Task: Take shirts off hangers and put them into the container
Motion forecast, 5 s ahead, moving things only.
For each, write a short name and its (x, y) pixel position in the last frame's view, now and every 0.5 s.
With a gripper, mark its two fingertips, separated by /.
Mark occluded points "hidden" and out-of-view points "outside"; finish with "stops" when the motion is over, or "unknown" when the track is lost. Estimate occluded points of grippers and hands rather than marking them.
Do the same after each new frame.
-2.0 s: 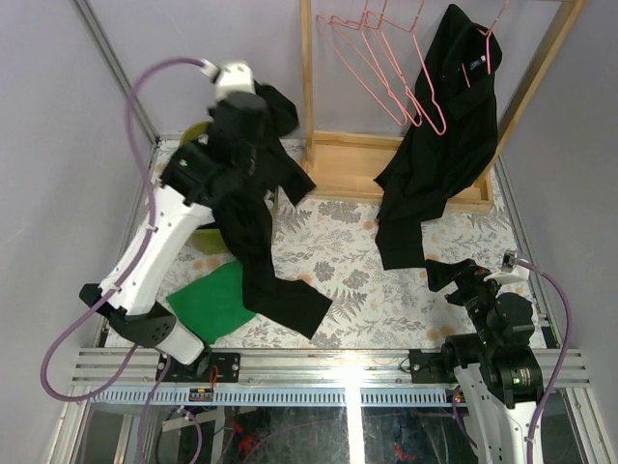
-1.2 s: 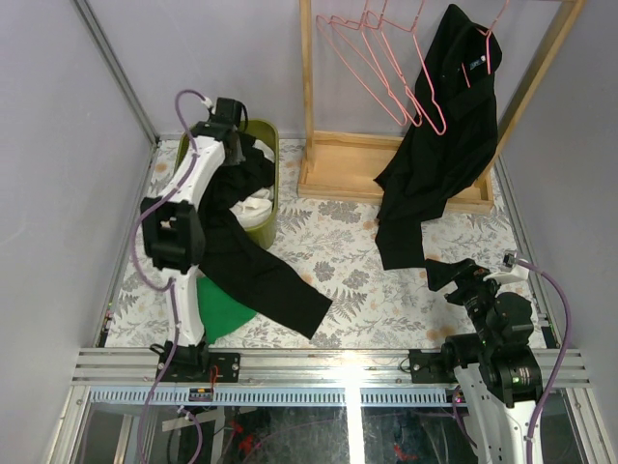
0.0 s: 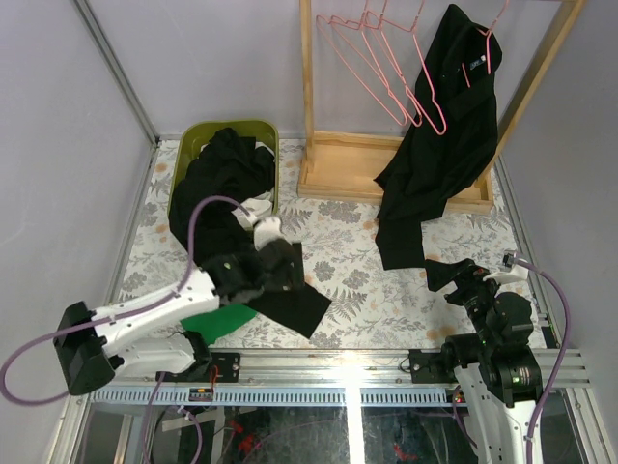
black shirt: (241, 228) (241, 228) (238, 222) (232, 209) (222, 194) (226, 171) (224, 179) (225, 178) (227, 178) stops
robot's left gripper: (266, 273)/(300, 272) (283, 302)/(315, 302) (299, 307)/(310, 307) (309, 272)/(309, 272) (234, 159)/(234, 159) (225, 98)/(225, 98) (246, 191)/(250, 190) (214, 181)/(245, 170) (180, 198)/(210, 180) (219, 223)/(244, 210) (201, 205)/(231, 192)

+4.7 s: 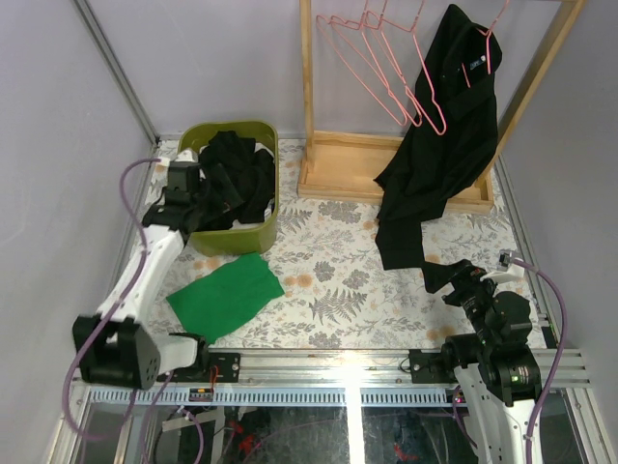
black shirt: (441, 140) (441, 140) (441, 140) (441, 140) (441, 140) (443, 136) (447, 135) (452, 134) (457, 137) (444, 184) (429, 230)
pink wire hanger: (476, 61) (476, 61) (476, 61) (476, 61) (476, 61) (489, 57) (495, 56) (502, 53) (512, 52) (486, 136) (453, 213)
robot's left gripper: (211, 211)/(240, 196) (201, 218)/(232, 207) (197, 229)/(228, 220) (200, 231)/(231, 222) (202, 234)/(233, 225) stops
robot's right gripper: (423, 261)/(447, 269) (428, 250)/(455, 259) (453, 160)/(496, 164) (487, 109)/(528, 121) (480, 104)/(504, 114) (480, 104)/(484, 106) (482, 100)/(482, 100) (493, 98)/(493, 98) (500, 97)/(500, 97) (472, 197)/(473, 197) (435, 259)/(436, 259)

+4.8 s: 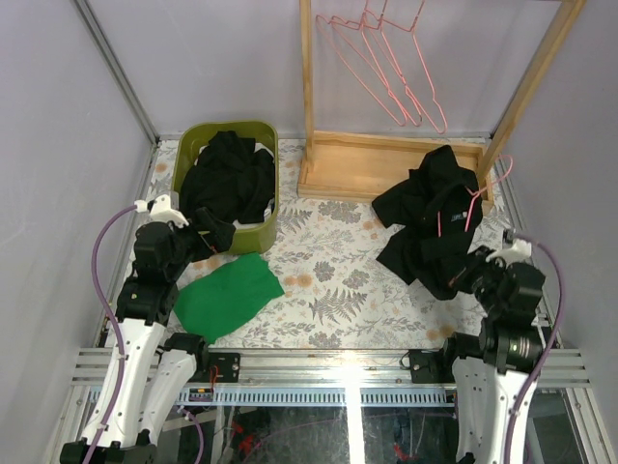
black shirt: (432, 224) (423, 242) (378, 254) (373, 229) (351, 258) (351, 270) (353, 269) (337, 287) (328, 293) stops
pink wire hanger: (461, 211) (437, 218) (390, 236) (395, 204) (393, 207) (390, 214) (379, 206) (321, 237) (306, 264) (306, 267) (303, 269)
robot's left gripper: (204, 234)/(234, 226) (206, 235)/(236, 227) (232, 232)/(257, 229) (231, 214)/(253, 222) (217, 210)/(243, 221) (244, 218)/(264, 224) (290, 236)/(312, 247) (267, 223)/(290, 236) (283, 232)/(302, 241) (303, 240)/(318, 248) (307, 236)/(317, 241)
robot's right gripper: (444, 256)/(444, 256) (430, 270)/(431, 270) (399, 291)/(399, 291) (416, 262)/(416, 261) (409, 259)/(410, 259) (398, 283)/(398, 283) (406, 242)/(406, 242) (359, 280)/(360, 280) (351, 294)/(351, 294) (348, 301)/(348, 300) (349, 305)/(349, 305)

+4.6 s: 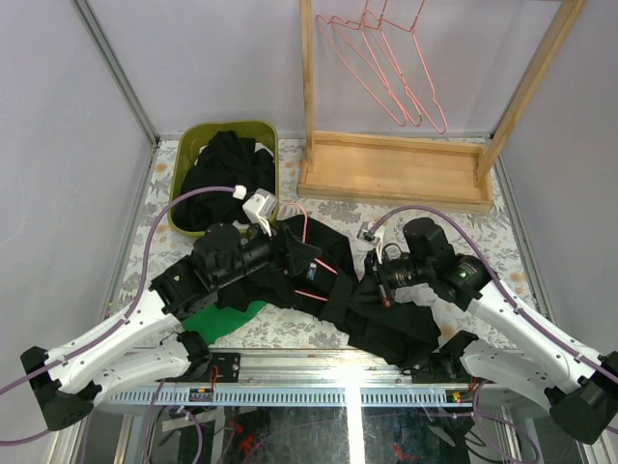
robot's left gripper: (305, 241)/(320, 248) (312, 239)/(317, 241) (300, 237)/(300, 237) (285, 231)/(286, 231) (286, 232)/(287, 232) (293, 237)/(293, 237) (294, 237)/(294, 237) (288, 240)/(288, 241) stops
robot's right gripper: (348, 301)/(348, 301) (349, 305)/(349, 305) (355, 270)/(369, 257) (347, 268)/(363, 260) (329, 279)/(353, 271) (331, 273)/(344, 270) (358, 268)/(358, 268) (371, 272)/(384, 271) (337, 288)/(356, 281) (361, 274)/(365, 273) (385, 242)/(385, 242)

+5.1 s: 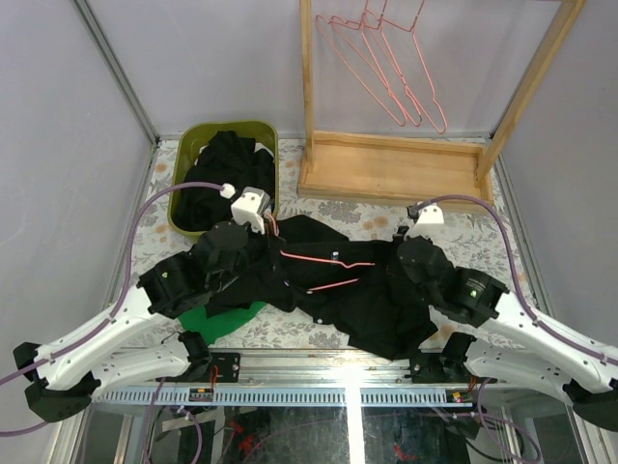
pink wire hanger: (298, 266) (298, 266) (297, 270) (298, 275) (299, 276) (302, 276) (308, 274) (343, 256) (388, 234) (416, 228) (419, 222)
robot's left gripper: (282, 240)/(283, 240) (276, 239)/(277, 239) (280, 243)/(280, 243) (288, 250)/(288, 250) (288, 250)/(288, 250) (270, 243)/(294, 253) (261, 255)/(287, 262) (260, 252)/(260, 252) (260, 253)/(260, 253) (321, 286)/(322, 287) (295, 263)/(328, 283)
robot's right gripper: (390, 244)/(390, 244) (393, 264)/(399, 264) (378, 277)/(398, 266) (337, 302)/(351, 276) (339, 313)/(345, 295) (342, 303)/(342, 303) (349, 304)/(349, 304) (368, 300)/(368, 300) (413, 289)/(413, 289) (424, 281)/(424, 281) (416, 270)/(416, 270)

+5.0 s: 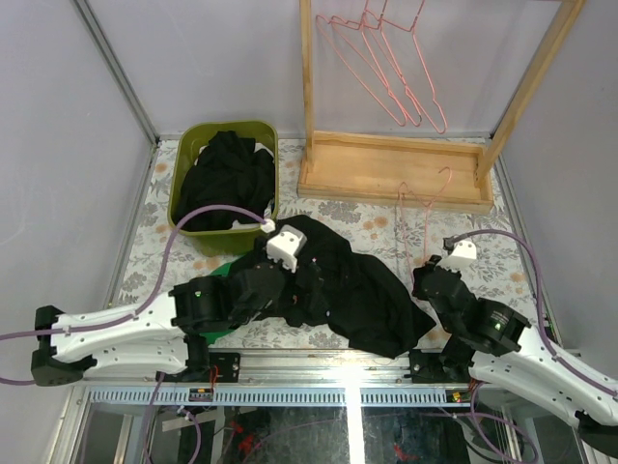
pink wire hanger: (419, 221) (435, 208) (464, 183) (472, 125) (464, 75) (452, 58) stops
robot's left gripper: (288, 261)/(322, 280) (239, 245)/(276, 249) (230, 246)/(266, 249) (228, 246)/(264, 248) (228, 246)/(264, 248) (227, 246)/(263, 247) (229, 246)/(265, 248) (231, 247)/(267, 249) (254, 252)/(288, 258) (300, 272)/(333, 283) (322, 286)/(354, 298)
robot's right gripper: (416, 269)/(416, 269) (427, 253)/(427, 253) (449, 234)/(449, 234) (475, 155)/(475, 155) (469, 128)/(469, 128) (455, 112)/(455, 112) (449, 133)/(473, 134) (448, 181)/(480, 188) (391, 281)/(404, 290) (387, 277)/(400, 285) (387, 278)/(399, 285)

